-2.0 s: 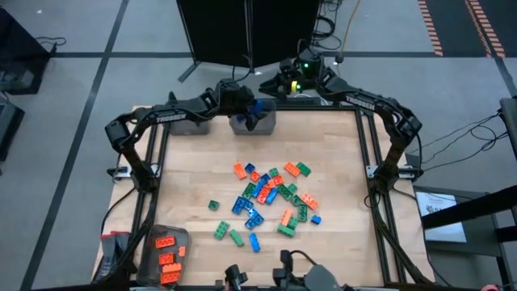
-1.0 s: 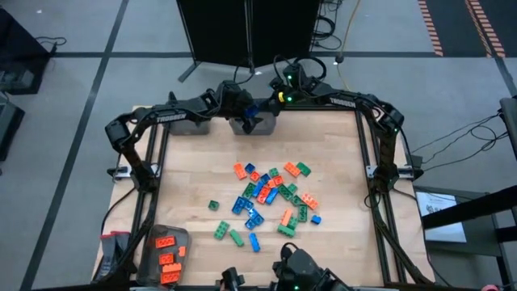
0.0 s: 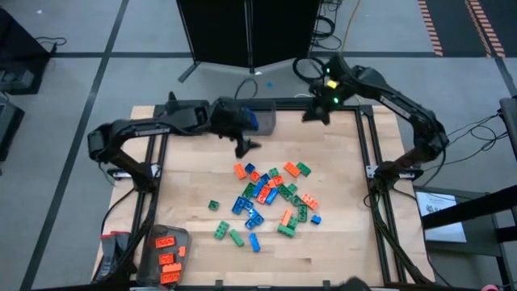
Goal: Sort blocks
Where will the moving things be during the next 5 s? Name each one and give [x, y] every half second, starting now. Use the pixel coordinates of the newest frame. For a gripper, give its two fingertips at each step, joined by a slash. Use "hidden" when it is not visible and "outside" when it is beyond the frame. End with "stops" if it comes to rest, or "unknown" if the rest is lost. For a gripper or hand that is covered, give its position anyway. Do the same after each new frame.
robot's left gripper: [258, 132]/[261, 147] [250, 152]/[254, 169] [245, 154]/[255, 167] [244, 162]/[254, 174] [249, 168]/[252, 172] [261, 155]/[263, 157] [263, 149]/[266, 155] [260, 150]/[266, 161] [257, 152]/[264, 162] [260, 156]/[263, 161] [251, 115]/[256, 118]
robot's right gripper: [301, 121]/[301, 117] [318, 147]/[317, 142] stops

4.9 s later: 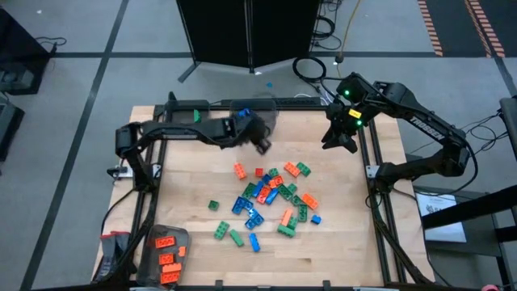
green brick: [304, 169] [304, 169] [304, 169] [304, 169] [304, 169] [304, 169] [300, 168] [289, 159] [292, 162] [277, 167] [263, 170]
orange brick: [292, 169] [292, 169] [292, 169] [292, 169] [292, 169] [292, 169] [291, 170] [284, 169] [284, 169] [279, 176] [274, 181]
small green brick: [273, 172] [273, 172] [273, 172] [273, 172] [273, 172] [273, 172] [273, 172] [272, 172] [272, 172] [266, 175] [262, 177]
robot's left gripper: [257, 126]/[261, 130] [243, 112]/[249, 114] [240, 111]/[253, 119] [283, 134]/[287, 148] [269, 144]/[273, 159] [237, 132]/[244, 147] [218, 129]/[226, 144] [212, 130]/[219, 145] [208, 131]/[217, 146] stops
robot's right gripper: [322, 147]/[321, 142] [322, 147]/[321, 141] [322, 147]/[321, 141] [327, 150]/[326, 144] [330, 149]/[332, 146] [313, 166]/[313, 166] [305, 172]/[305, 172] [273, 158]/[273, 158] [306, 153]/[306, 153] [283, 163]/[283, 163] [264, 144]/[264, 144]

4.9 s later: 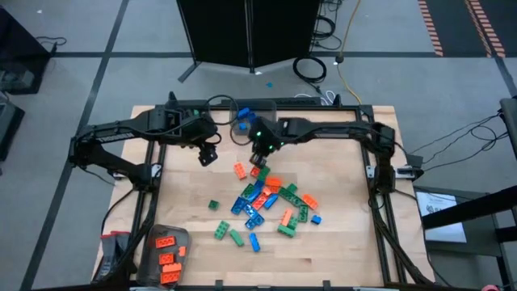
small red brick: [255, 171] [253, 174] [246, 183] [237, 196] [237, 196] [233, 198] [228, 201] stops
green brick: [264, 171] [260, 170] [252, 180] [236, 188] [236, 188] hidden hidden hidden hidden hidden hidden
small green brick: [262, 177] [261, 178] [257, 185] [252, 192] stops
green brick: [247, 191] [246, 193] [241, 201] [238, 206] stops
blue brick: [238, 205] [237, 207] [231, 214] [225, 217] stops
narrow blue brick: [254, 195] [253, 196] [247, 205] [244, 212] stops
small blue brick: [258, 186] [258, 187] [254, 194] [251, 202] stops
small blue brick: [248, 209] [247, 210] [240, 216] [233, 225] stops
robot's left gripper: [207, 132]/[215, 146] [206, 133]/[214, 147] [203, 135]/[211, 150] [200, 137]/[208, 152] [228, 160]/[236, 174] [235, 174]/[241, 188] [237, 182]/[242, 195] [243, 182]/[245, 187] [225, 133]/[230, 137] [193, 103]/[199, 104] [185, 102]/[192, 103]
robot's right gripper: [255, 150]/[255, 150] [277, 157]/[277, 157] [254, 177]/[254, 177] [260, 151]/[260, 151] [329, 123]/[329, 123] [346, 124]/[346, 124] [344, 128]/[344, 128] stops

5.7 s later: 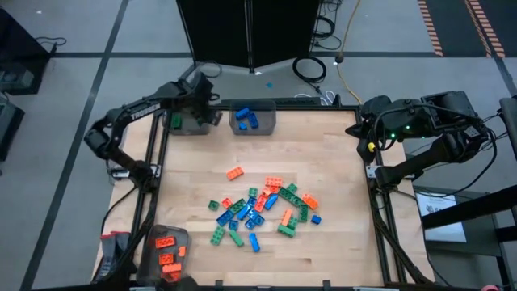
orange brick: [235, 173] [235, 173] [235, 173] [235, 174] [236, 174] hidden hidden hidden hidden hidden [171, 258]
robot's left gripper: [205, 116]/[214, 120] [231, 146]/[236, 157] [227, 161]/[233, 170] [231, 164]/[236, 174] [231, 172]/[235, 181] [231, 172]/[234, 177] [192, 205]/[195, 210] [163, 234]/[166, 240] [152, 241]/[158, 258] [173, 229]/[183, 246] [210, 186]/[212, 205]

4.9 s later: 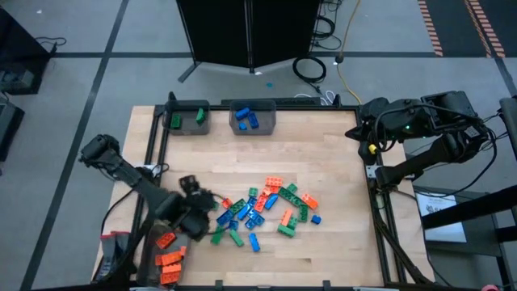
small green brick: [213, 205] hidden hidden hidden hidden hidden hidden hidden hidden hidden [191, 117]
robot's left gripper: [204, 190]/[209, 208] [219, 190]/[217, 208] [216, 198]/[213, 215] [214, 196]/[213, 210] [215, 195]/[215, 201] [218, 148]/[221, 154] [179, 106]/[186, 107] [179, 115]/[185, 115] [183, 116]/[196, 118] [214, 117]/[225, 123] [255, 150]/[260, 162]

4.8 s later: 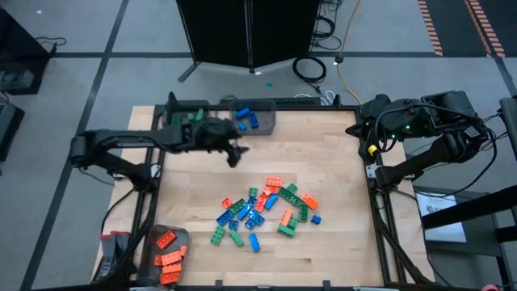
orange brick: [274, 182] [274, 182] [274, 182] [274, 182] [274, 182] [274, 180] [262, 178] [233, 191] [204, 219] [176, 247] [177, 245]
robot's left gripper: [243, 137]/[249, 148] [263, 164]/[266, 178] [266, 164]/[267, 179] [272, 171]/[271, 185] [269, 174]/[268, 188] [270, 177]/[270, 183] [268, 166]/[269, 172] [204, 194]/[206, 200] [165, 230]/[168, 237] [158, 242]/[160, 249] [158, 238]/[163, 253]

